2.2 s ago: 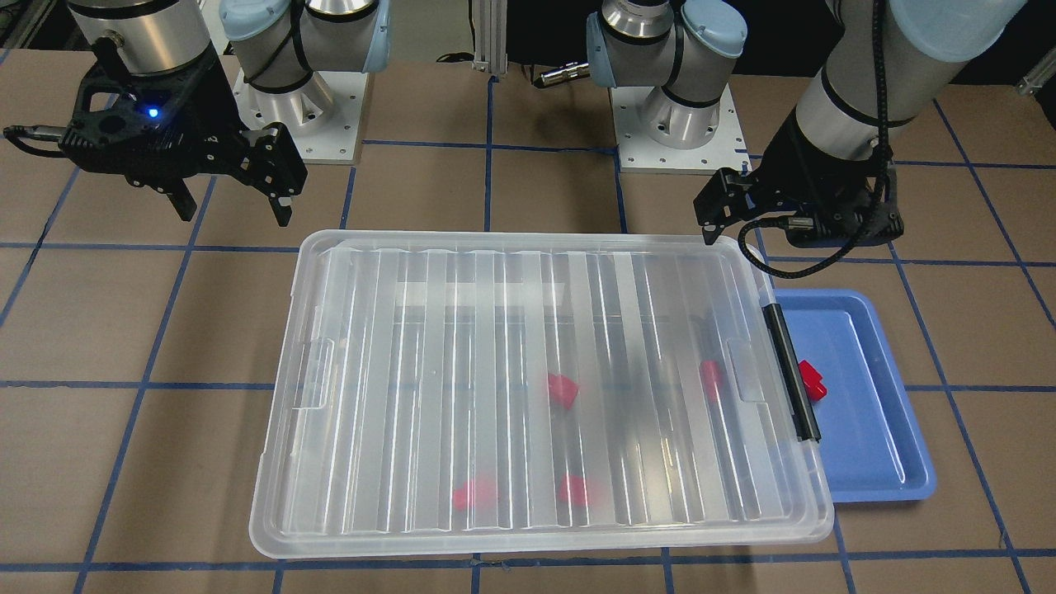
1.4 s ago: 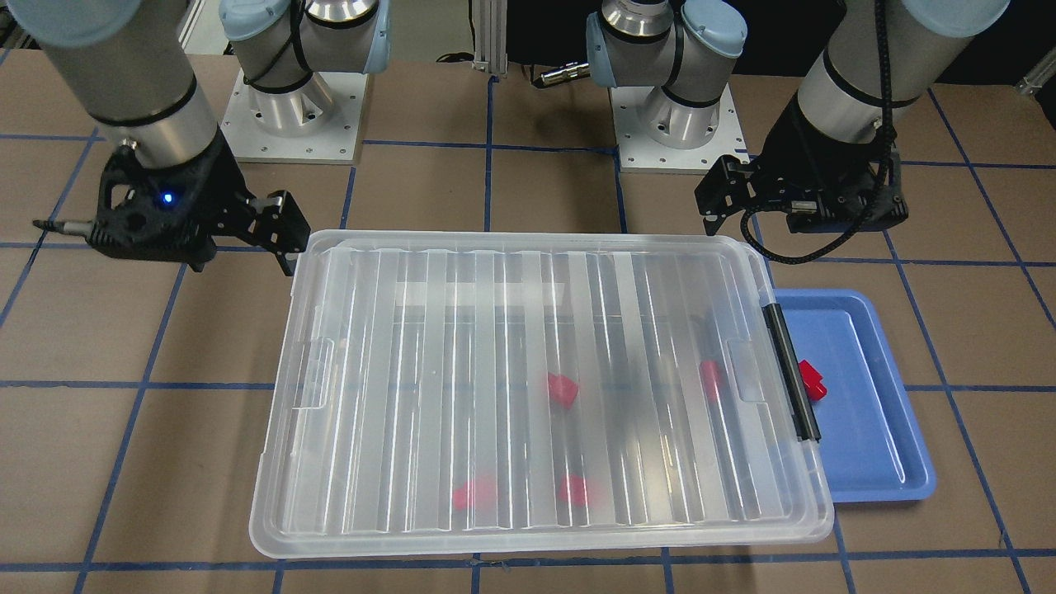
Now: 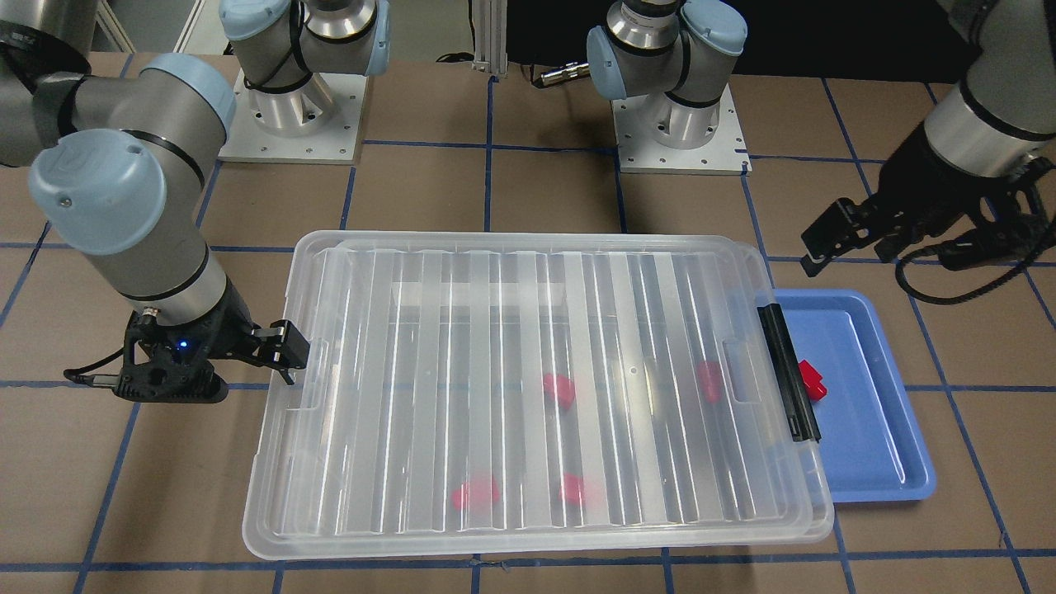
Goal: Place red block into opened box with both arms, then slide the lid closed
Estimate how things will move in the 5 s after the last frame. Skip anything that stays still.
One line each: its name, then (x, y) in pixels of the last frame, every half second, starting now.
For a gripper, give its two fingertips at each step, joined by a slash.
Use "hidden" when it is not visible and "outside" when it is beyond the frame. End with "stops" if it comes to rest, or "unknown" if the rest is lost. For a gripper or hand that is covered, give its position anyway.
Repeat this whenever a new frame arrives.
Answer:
clear plastic lid: (530, 393) (462, 392) (394, 391) (356, 391) (348, 390) (341, 390) stops
red block: (810, 381) (810, 381) (810, 381) (810, 381) (810, 381) (810, 381) (822, 377) (847, 368) (838, 358) (819, 348) (786, 348)
robot's left gripper: (876, 257)/(809, 270) (924, 303)/(870, 323) (901, 351)/(854, 372) (875, 359)/(833, 383) (847, 366)/(809, 391) (828, 372)/(793, 397) (811, 380)/(795, 391) (842, 381)/(830, 389) (919, 350)/(904, 357) (896, 325)/(876, 329) (776, 349)/(754, 349)
robot's right gripper: (288, 374)/(211, 374) (226, 381)/(149, 380) (147, 380)/(68, 379) (112, 376)/(32, 376) (104, 375)/(24, 374) (84, 374)/outside (61, 283)/outside (147, 249)/(56, 241) (278, 240)/(189, 228) (291, 240)/(203, 229) (292, 242)/(203, 231)

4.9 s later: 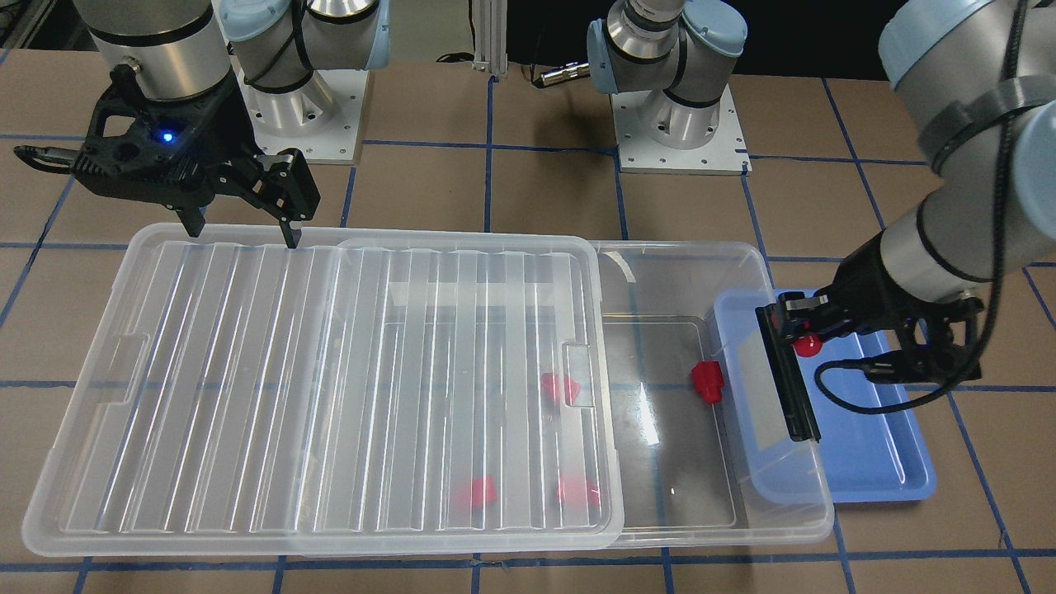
red block: (805, 340) (735, 368) (699, 380) (685, 381) (677, 382) (672, 384) stops
robot's left gripper: (803, 340)/(781, 340) (725, 374)/(704, 373) (699, 377)/(680, 377) (688, 386)/(670, 386) (679, 388)/(662, 387) (676, 390)/(658, 389) (687, 389)/(649, 387) (716, 388)/(654, 384) (762, 354)/(689, 349) (795, 264)/(714, 259) (792, 228)/(713, 223)
robot's right gripper: (291, 242)/(203, 231) (292, 242)/(204, 232) (293, 244)/(204, 236) (294, 243)/(204, 240) (295, 243)/(204, 241) (293, 245)/(202, 243) (292, 246)/(201, 244) (293, 246)/(201, 244) (292, 247)/(201, 244) (282, 249)/(190, 246) (144, 262)/(47, 258)

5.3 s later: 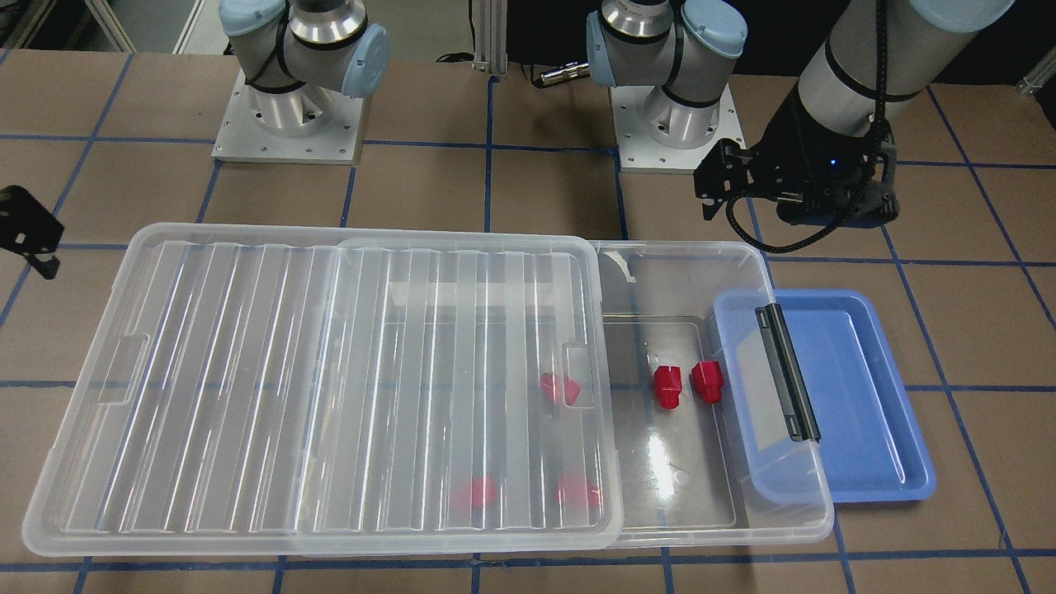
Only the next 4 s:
clear plastic lid: (337, 389) (337, 389) (381, 391) (430, 393) (471, 394) (500, 394) (528, 393) (540, 393) (540, 393)
robot's right gripper: (52, 271)/outside (31, 315)/outside (106, 343)/(30, 344) (169, 349)/(94, 354) (235, 351)/(161, 355) (272, 351)/(199, 352) (268, 353)/(191, 353) (263, 264)/(176, 264) (278, 218)/(189, 217)

